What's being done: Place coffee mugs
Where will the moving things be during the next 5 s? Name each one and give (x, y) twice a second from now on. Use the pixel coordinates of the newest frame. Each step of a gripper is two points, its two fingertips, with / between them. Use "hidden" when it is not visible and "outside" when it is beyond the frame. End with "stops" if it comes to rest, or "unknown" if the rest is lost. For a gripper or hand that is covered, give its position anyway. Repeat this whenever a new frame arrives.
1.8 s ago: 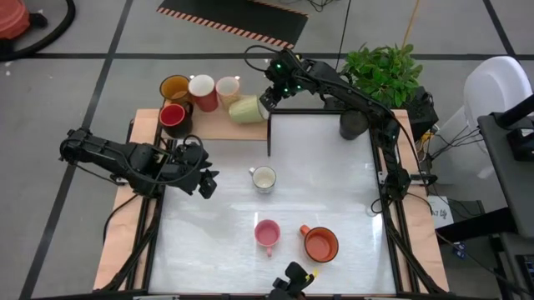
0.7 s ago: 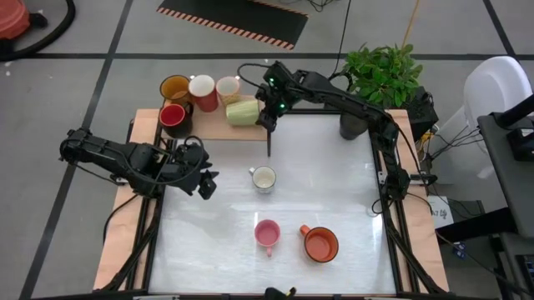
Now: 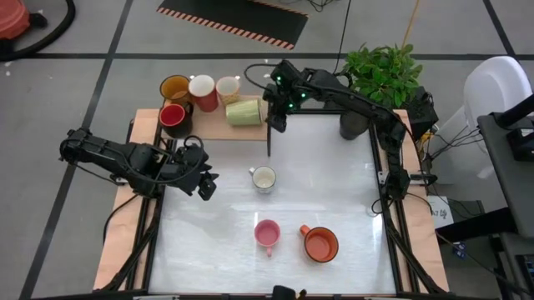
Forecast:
light green mug: (244, 112) (244, 112) (244, 112) (261, 105) (262, 100) (260, 96) (259, 93) (257, 91) (256, 92) (258, 97) (254, 98)
robot's left gripper: (213, 168)/(219, 175) (213, 168)/(219, 176) (213, 173)/(219, 180) (213, 170)/(220, 177) (219, 158)/(225, 165) (231, 155)/(237, 163) (229, 143)/(236, 151) (231, 145)/(237, 152) (231, 147)/(238, 154) (234, 153)/(241, 160) (235, 158)/(242, 165)
robot's right gripper: (265, 122)/(266, 116) (256, 124)/(257, 119) (253, 123)/(253, 123) (267, 112)/(267, 111) (267, 105)/(267, 105) (262, 104)/(262, 104) (267, 101)/(267, 100) (264, 104)/(264, 104) (262, 104)/(262, 103) (262, 105)/(262, 103) (259, 103)/(259, 95)

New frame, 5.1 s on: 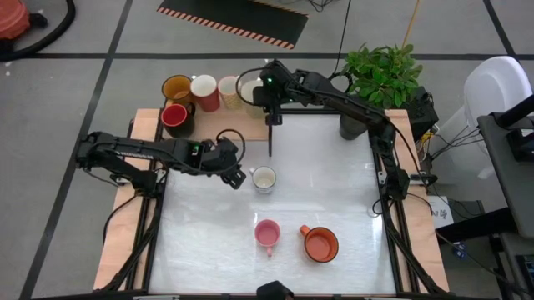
white patterned mug: (264, 179) (264, 179) (264, 179) (264, 179) (264, 179) (264, 179) (264, 179) (264, 179) (263, 178) (262, 178) (246, 150)
robot's left gripper: (235, 158)/(242, 166) (229, 158)/(235, 165) (212, 150)/(219, 157) (210, 150)/(217, 157) (210, 150)/(217, 157) (214, 156)/(220, 164) (243, 169)/(243, 180) (266, 182)/(266, 192) (265, 187)/(265, 196) (258, 185)/(258, 186) (247, 163)/(247, 164)
robot's right gripper: (260, 102)/(260, 94) (256, 116)/(257, 108) (252, 124)/(252, 120) (253, 118)/(254, 114) (255, 109)/(256, 105) (256, 107)/(257, 103) (278, 127)/(280, 124) (317, 153)/(319, 151) (333, 154)/(335, 151) (326, 153)/(328, 150) (325, 154)/(327, 150)

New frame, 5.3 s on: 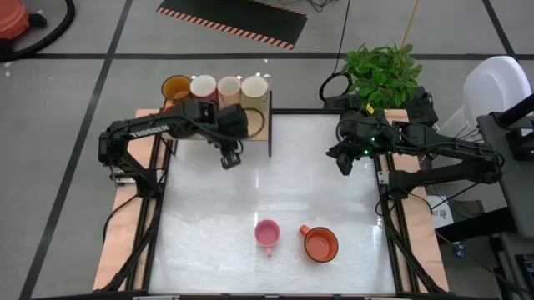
white patterned mug: (234, 132) (218, 118) (214, 116) (209, 120) (206, 119) stops
robot's left gripper: (237, 147)/(237, 148) (222, 130)/(223, 131) (217, 122)/(217, 123) (209, 129)/(209, 132) (206, 125)/(205, 127) (204, 121)/(204, 129) (208, 129)/(210, 143) (232, 178)/(225, 193) (257, 224)/(246, 237) (267, 235)/(256, 245) (258, 238)/(255, 241)
robot's right gripper: (325, 152)/(327, 149) (325, 152)/(327, 149) (325, 151)/(327, 148) (325, 151)/(327, 148) (325, 151)/(327, 148) (325, 151)/(327, 148) (332, 167)/(334, 165) (334, 173)/(335, 170) (334, 180)/(335, 177) (337, 187)/(337, 184) (338, 190)/(338, 186)

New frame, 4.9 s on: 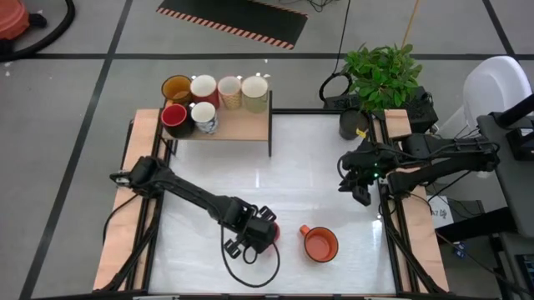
pink mug: (267, 234) (266, 228) (266, 213) (259, 188) (250, 164) (243, 141) (239, 129) (234, 117) stops
robot's left gripper: (260, 237)/(256, 241) (258, 234)/(258, 235) (259, 218)/(259, 218) (257, 192)/(257, 192) (246, 163)/(246, 164) (241, 150)/(241, 151) (236, 128)/(237, 129) (231, 119)/(232, 119) (234, 121)/(236, 123) (238, 118)/(243, 125) (233, 128)/(232, 138)
robot's right gripper: (338, 191)/(338, 187) (337, 188)/(337, 184) (337, 186)/(337, 182) (336, 185)/(337, 181) (336, 184)/(337, 180) stops

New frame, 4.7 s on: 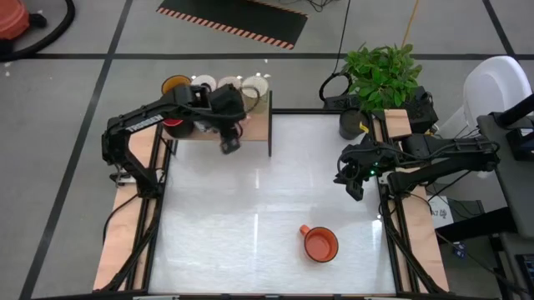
robot's left gripper: (236, 126)/(239, 135) (230, 125)/(228, 134) (225, 126)/(221, 134) (224, 127)/(224, 128) (225, 129)/(225, 129) (225, 129)/(225, 130) (230, 123)/(231, 126) (230, 121)/(231, 129) (228, 121)/(227, 128) (232, 128)/(232, 128) (235, 122)/(235, 122)

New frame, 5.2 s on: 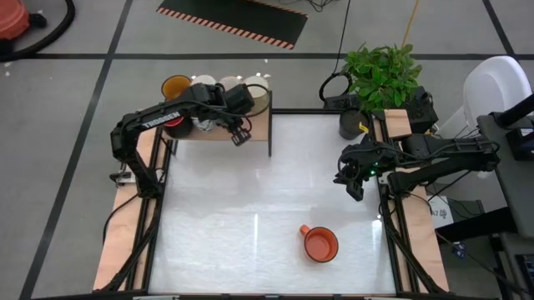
wide orange mug: (320, 244) (320, 244) (320, 244) (320, 244) (320, 244) (320, 244) (320, 244) (320, 244) (321, 244) (319, 239) (295, 210)
robot's left gripper: (237, 123)/(238, 123) (235, 119)/(236, 120) (234, 118)/(236, 120) (228, 116)/(237, 123) (234, 126)/(242, 136) (246, 138)/(252, 149) (246, 144)/(252, 155) (245, 139)/(252, 150) (245, 137)/(252, 148) (246, 142)/(252, 153) (237, 137)/(243, 149)
robot's right gripper: (333, 181)/(333, 178) (333, 181)/(334, 178) (333, 182)/(334, 178) (328, 206)/(328, 201) (321, 219)/(322, 210) (319, 224)/(322, 216) (328, 223)/(333, 216) (326, 226)/(328, 217) (326, 238)/(328, 230) (325, 232)/(325, 232) (301, 193)/(301, 193)

